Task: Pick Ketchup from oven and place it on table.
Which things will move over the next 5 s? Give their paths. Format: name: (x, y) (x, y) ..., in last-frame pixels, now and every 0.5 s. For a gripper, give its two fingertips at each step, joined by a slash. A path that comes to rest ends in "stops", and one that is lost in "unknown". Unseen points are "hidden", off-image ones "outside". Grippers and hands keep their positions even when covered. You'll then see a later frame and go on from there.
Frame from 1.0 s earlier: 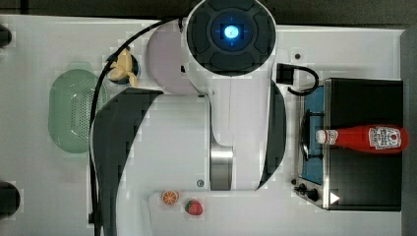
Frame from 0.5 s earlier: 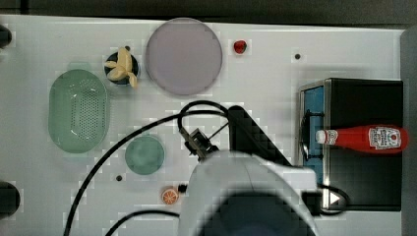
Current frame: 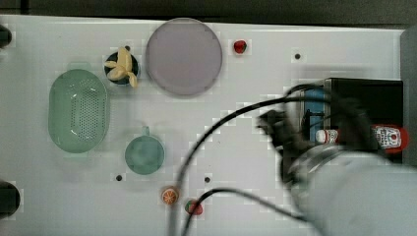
red ketchup bottle: (366, 139) (366, 139) (366, 139) (366, 139) (366, 139) (368, 139) (374, 132) (379, 125) hidden hidden (197, 114)
gripper: (294, 176)/(270, 129) (361, 162)/(355, 120) (393, 163)/(391, 125) (377, 152)/(378, 118) (370, 155)/(373, 122) (378, 153)/(380, 131) (386, 142)/(388, 117) (391, 135)/(388, 104) (336, 108)/(324, 74) (215, 114)/(195, 92) (207, 136)/(191, 120)

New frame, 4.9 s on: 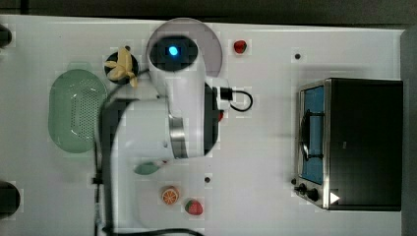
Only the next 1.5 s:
gripper: (202, 135)/(185, 119) (227, 144)/(213, 126) (232, 149)/(216, 128) (225, 133)/(206, 108)

